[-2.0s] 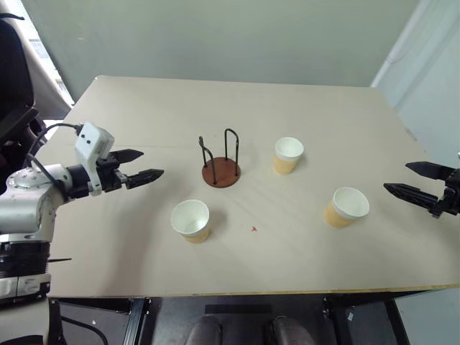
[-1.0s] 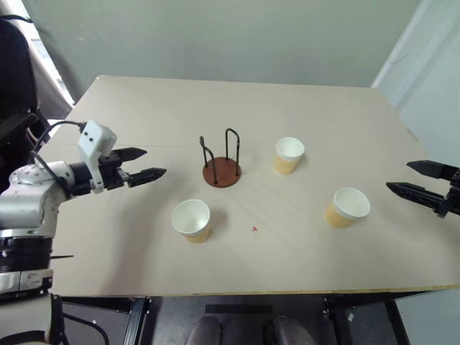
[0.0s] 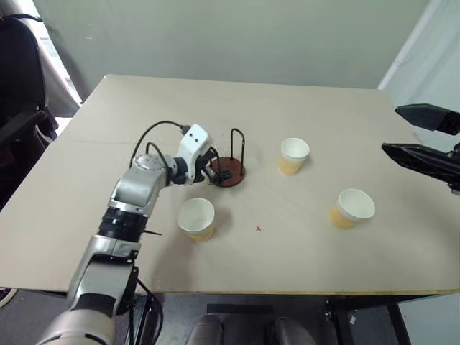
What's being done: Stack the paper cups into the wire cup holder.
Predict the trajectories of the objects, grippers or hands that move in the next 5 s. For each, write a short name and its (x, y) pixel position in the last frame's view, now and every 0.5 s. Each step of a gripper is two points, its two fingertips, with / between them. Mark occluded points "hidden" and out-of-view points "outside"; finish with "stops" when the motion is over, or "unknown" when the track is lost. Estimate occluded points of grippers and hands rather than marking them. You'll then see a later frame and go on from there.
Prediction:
wire cup holder with wooden base: (226, 162) (241, 178) (260, 199) (268, 212) (264, 218) (261, 223) (260, 226) (260, 226) (260, 226) (258, 226) (255, 226)
yellow and white paper cup: (349, 208) (349, 208) (349, 208) (349, 208) (349, 208) (349, 208) (349, 208) (349, 208) (349, 208) (316, 201) (283, 195)
yellow and white paper cup: (197, 220) (197, 220) (197, 220) (197, 220) (197, 220) (197, 220) (197, 220) (194, 218) (190, 218) (187, 218) (184, 218)
left gripper: (219, 155)/(232, 175) (238, 175)/(246, 184) (258, 197)/(261, 202) (266, 212)/(268, 219) (260, 217)/(264, 234) (254, 223)/(260, 249) (247, 210)/(253, 244) (234, 183)/(234, 224) (196, 150)/(198, 197) (187, 152)/(190, 197) (178, 154)/(181, 197)
right gripper: (395, 110)/(382, 146) (393, 116)/(379, 151) (393, 118)/(378, 152) (387, 130)/(372, 165) (372, 153)/(362, 190) (358, 176)/(351, 215) (349, 187)/(344, 226) (356, 207)/(350, 239) (341, 203)/(336, 233) (313, 200)/(309, 221) (286, 197)/(283, 210)

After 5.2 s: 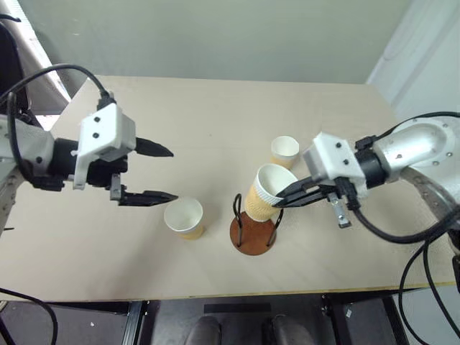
yellow and white paper cup: (270, 192) (266, 201) (259, 217) stops
yellow and white paper cup: (282, 154) (282, 154) (282, 154) (283, 151) (283, 148) (281, 151) (268, 176) (264, 191) (261, 195) (257, 207) (257, 212)
left gripper: (174, 155)/(178, 197) (172, 156)/(177, 198) (171, 153)/(178, 195) (174, 156)/(179, 197) (171, 157)/(177, 198) (170, 156)/(178, 197) (175, 149)/(183, 190) (175, 150)/(183, 190) (173, 153)/(181, 193) (177, 174)/(179, 214) (185, 204)/(178, 240)
right gripper: (275, 196)/(272, 206) (287, 170)/(284, 185) (310, 125)/(307, 152) (298, 145)/(297, 164) (292, 147)/(290, 159) (287, 154)/(283, 162) (286, 177)/(280, 193) (277, 193)/(274, 208) (271, 195)/(275, 213) (273, 168)/(292, 209) (300, 158)/(322, 212)

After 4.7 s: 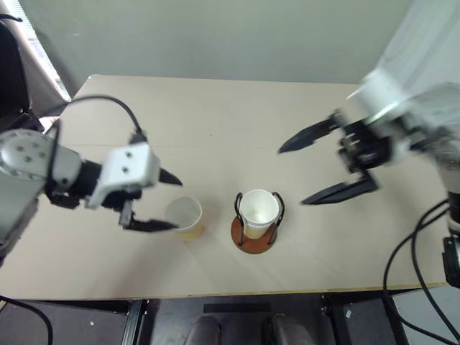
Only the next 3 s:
yellow and white paper cup: (183, 218) (183, 218) (192, 223) (247, 141) (264, 163) (265, 186) (264, 205)
left gripper: (183, 185)/(180, 226) (187, 216)/(177, 249) (195, 231)/(193, 241) (246, 150)/(246, 156) (260, 175)/(259, 181) (263, 198)/(260, 203) (271, 191)/(253, 218)
right gripper: (278, 152)/(300, 202) (315, 162)/(337, 219) (326, 165)/(343, 223) (328, 160)/(340, 217) (323, 166)/(332, 223) (322, 168)/(329, 225) (321, 168)/(327, 225)

